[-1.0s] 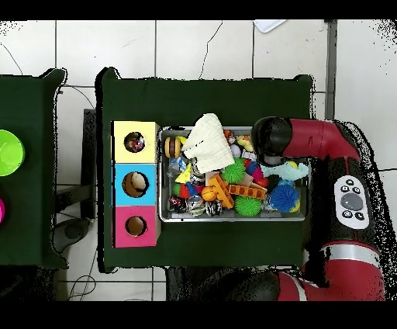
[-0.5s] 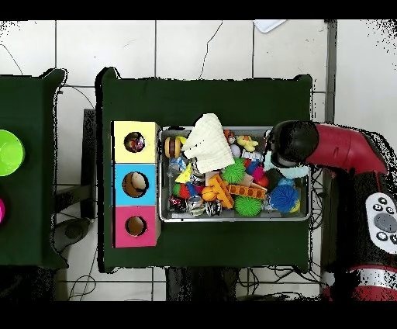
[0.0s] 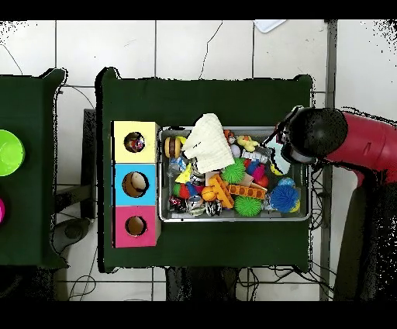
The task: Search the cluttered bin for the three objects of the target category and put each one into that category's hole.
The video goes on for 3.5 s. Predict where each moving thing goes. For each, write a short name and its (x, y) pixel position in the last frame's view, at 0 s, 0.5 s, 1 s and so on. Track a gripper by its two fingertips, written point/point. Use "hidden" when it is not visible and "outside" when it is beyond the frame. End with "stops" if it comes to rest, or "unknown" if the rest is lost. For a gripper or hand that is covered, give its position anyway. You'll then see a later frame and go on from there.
light blue cloth: (280, 155) (270, 156) (232, 155) (235, 153) (241, 142) stops
gripper: (297, 138)/(297, 138) (289, 139)/(289, 139) (252, 138)/(252, 138) (246, 135)/(254, 137) (258, 138)/(274, 142) (260, 137)/(276, 140) (262, 116)/(277, 120) (263, 115)/(277, 118)

